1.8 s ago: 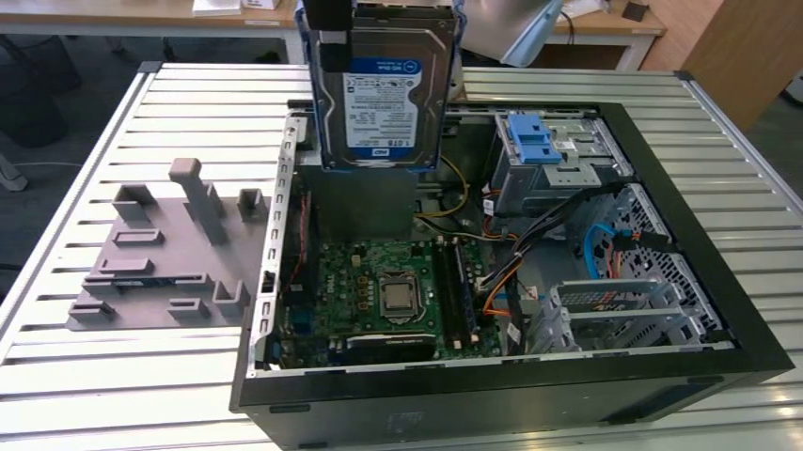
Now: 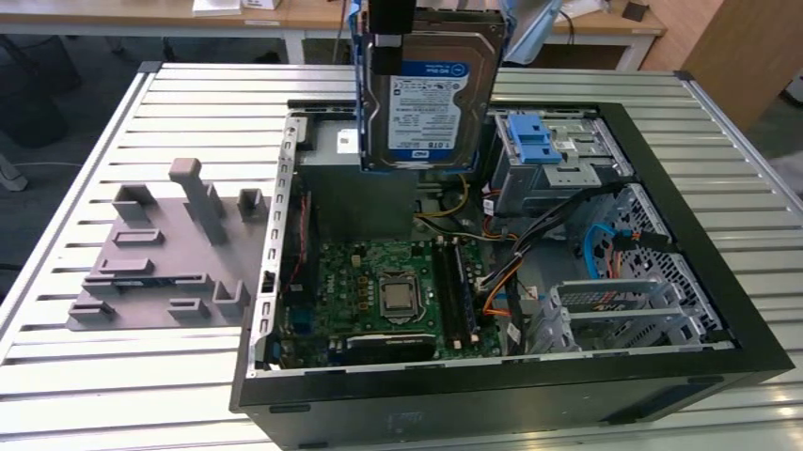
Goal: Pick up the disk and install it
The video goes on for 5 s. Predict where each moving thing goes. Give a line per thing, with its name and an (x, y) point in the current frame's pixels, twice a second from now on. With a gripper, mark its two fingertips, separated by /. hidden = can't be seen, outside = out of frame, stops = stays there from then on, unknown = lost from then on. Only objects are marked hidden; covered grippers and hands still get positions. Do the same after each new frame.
hard disk in blue caddy: (429, 88) (443, 88) (458, 89) (471, 91) (479, 94) (483, 102) (486, 111) (489, 119) (492, 128) (499, 135) (506, 143)
gripper: (386, 55)/(387, 74) (399, 55)/(401, 75) (413, 56)/(416, 75) (427, 57)/(430, 76) (434, 60)/(438, 80) (437, 67)/(441, 87) (439, 76)/(443, 97) (441, 84)/(445, 107) (442, 92)/(447, 116) (445, 102)/(449, 126) (447, 111)/(452, 137)

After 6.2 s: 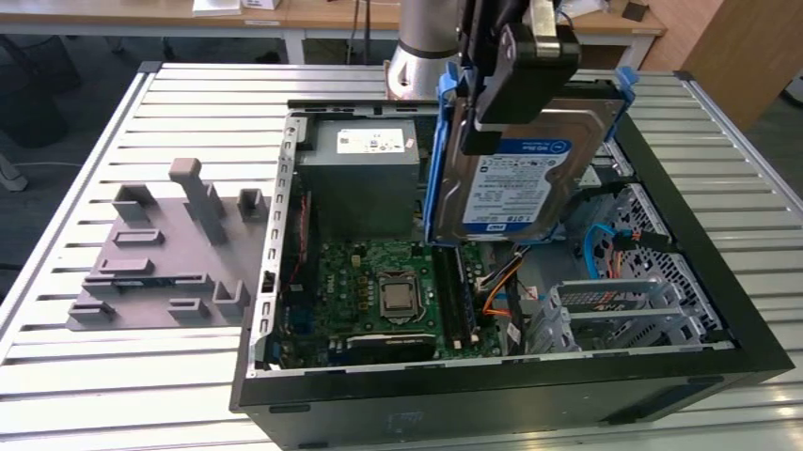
hard disk in blue caddy: (522, 162) (528, 171) (534, 178) (553, 184) (560, 191) (568, 201) (579, 208) (587, 214) (594, 218) (601, 219) (608, 221)
gripper: (469, 123)/(476, 150) (474, 130)/(481, 158) (480, 139)/(487, 168) (498, 144)/(506, 173) (507, 153)/(516, 183) (513, 164)/(522, 195) (523, 170)/(533, 202) (532, 175)/(543, 207) (539, 180)/(550, 213) (546, 182)/(558, 215) (556, 184)/(568, 217)

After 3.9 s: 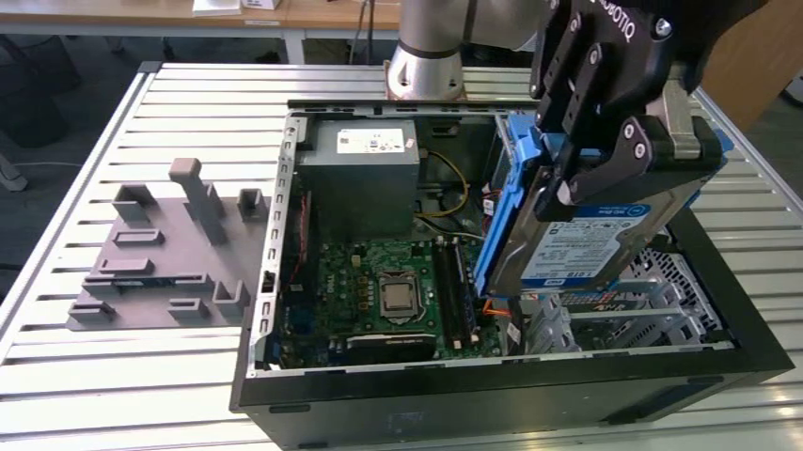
hard disk in blue caddy: (592, 218) (599, 219) (606, 220) (614, 222) (622, 223) (631, 224) (639, 226) (645, 227) (652, 229) (658, 230) (664, 231)
gripper: (537, 180)/(548, 212) (544, 182)/(556, 215) (554, 183)/(566, 216) (566, 185)/(578, 217) (578, 186)/(592, 218) (587, 187)/(600, 219) (595, 189)/(609, 221) (603, 191)/(618, 223) (610, 192)/(625, 224) (615, 193)/(630, 225) (622, 195)/(638, 226)

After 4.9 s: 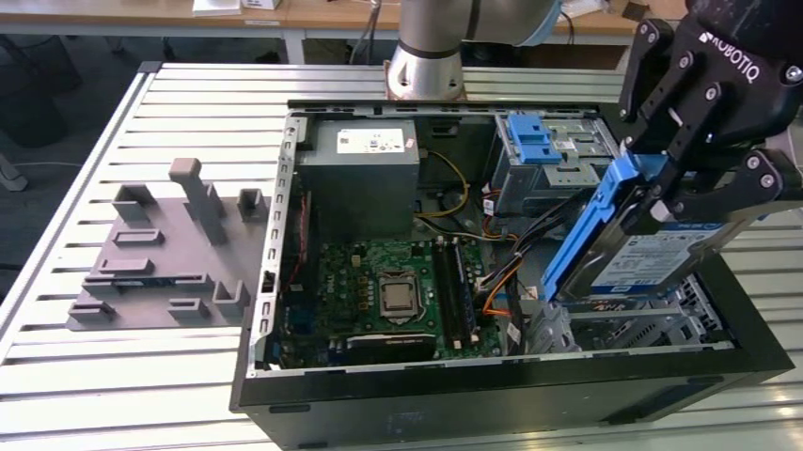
hard disk in blue caddy: (662, 231) (669, 232) (673, 234) (675, 236) (677, 237) (677, 239) (676, 240) (673, 243) (671, 246) (669, 249) (667, 251)
gripper: (620, 195)/(636, 226) (629, 196)/(645, 227) (634, 198)/(650, 229) (637, 200)/(653, 231) (639, 202)/(655, 232) (638, 201)/(654, 232) (638, 203)/(654, 233) (637, 206)/(652, 236) (635, 209)/(649, 239) (633, 212)/(647, 242) (630, 215)/(645, 245)

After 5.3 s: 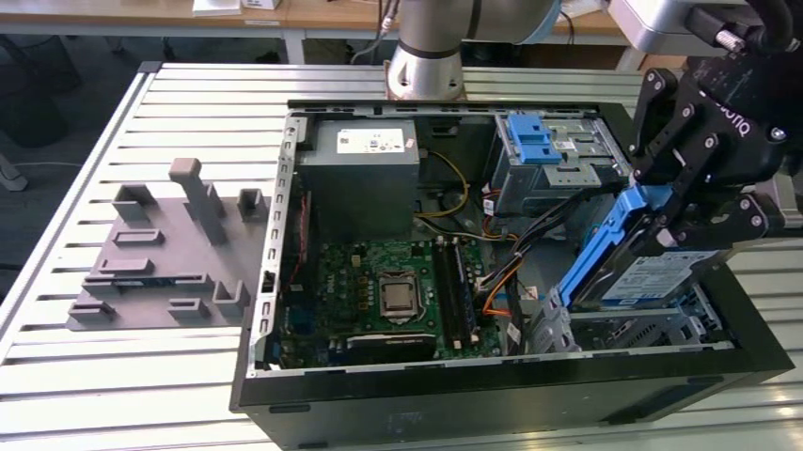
hard disk in blue caddy: (666, 253) (664, 256) (662, 258) (659, 261) (657, 264) (655, 266) (652, 268) (650, 270) (646, 273) (643, 276) (641, 279)
gripper: (628, 217)/(643, 247) (625, 221)/(639, 250) (623, 224)/(636, 253) (621, 227)/(634, 256) (619, 229)/(632, 258) (617, 232)/(630, 260) (616, 234)/(628, 263) (614, 237)/(626, 265) (612, 240)/(624, 268) (609, 243)/(621, 271) (607, 246)/(619, 274)

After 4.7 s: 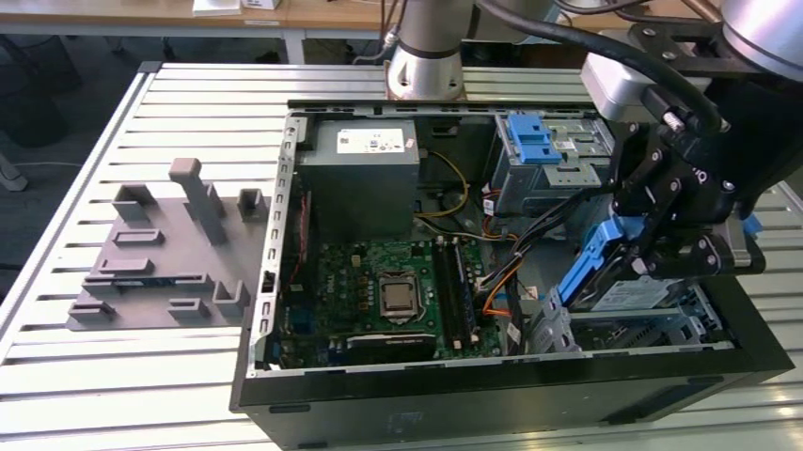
hard disk in blue caddy: (642, 277) (640, 280) (634, 287) (623, 300) (612, 313) (607, 318) stops
gripper: (608, 244)/(620, 272) (606, 247)/(618, 275) (604, 250)/(615, 278) (601, 249)/(615, 284) (600, 253)/(612, 284) (602, 267)/(605, 275) (602, 273)/(603, 273) (601, 274)/(601, 275) (601, 275)/(601, 276) (607, 275)/(607, 276) (617, 274)/(617, 275)

